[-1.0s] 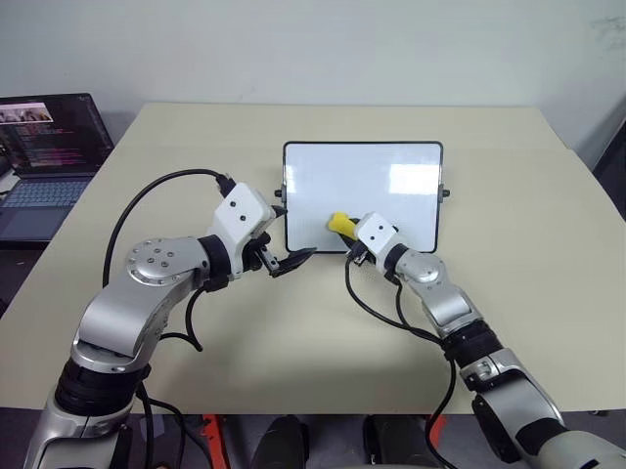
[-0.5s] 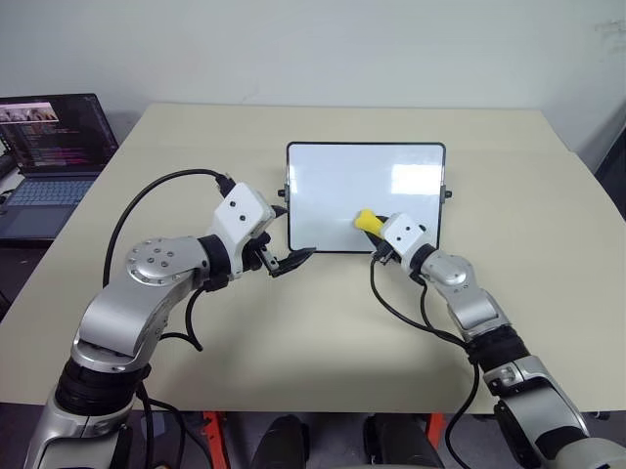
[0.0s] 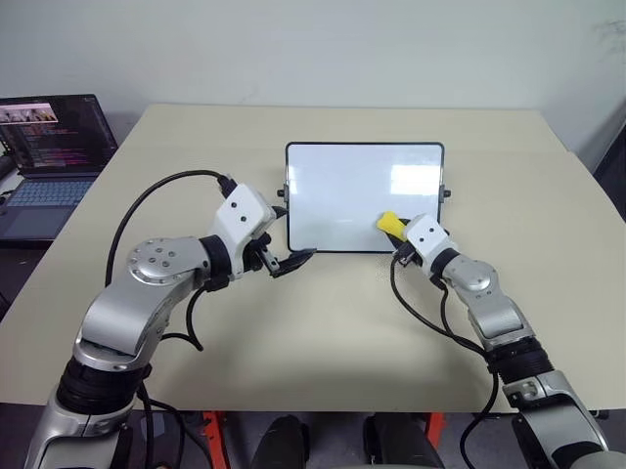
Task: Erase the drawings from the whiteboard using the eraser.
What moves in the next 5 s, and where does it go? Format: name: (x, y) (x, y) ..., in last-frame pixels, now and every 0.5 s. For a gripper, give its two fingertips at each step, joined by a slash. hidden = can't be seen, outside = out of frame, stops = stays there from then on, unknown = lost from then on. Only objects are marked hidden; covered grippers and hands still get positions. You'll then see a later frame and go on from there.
yellow eraser: (392, 227) (402, 216) (429, 218) (477, 237) (489, 255) (486, 254) (478, 254) stops
left gripper: (289, 212)/(317, 250) (291, 213)/(320, 251) (300, 220)/(329, 257) (326, 245)/(349, 285) (342, 263)/(360, 307) (343, 261)/(360, 305) (342, 259)/(359, 304) (340, 259)/(357, 302) (333, 251)/(353, 292) (297, 233)/(329, 260) (240, 272)/(285, 277)
right gripper: (384, 232)/(399, 219) (390, 221)/(411, 212) (418, 222)/(439, 214) (464, 236)/(487, 232) (476, 251)/(499, 247) (473, 249)/(496, 245) (464, 245)/(489, 242) (461, 244)/(489, 241) (460, 245)/(496, 242) (462, 251)/(511, 250) (464, 278)/(511, 278)

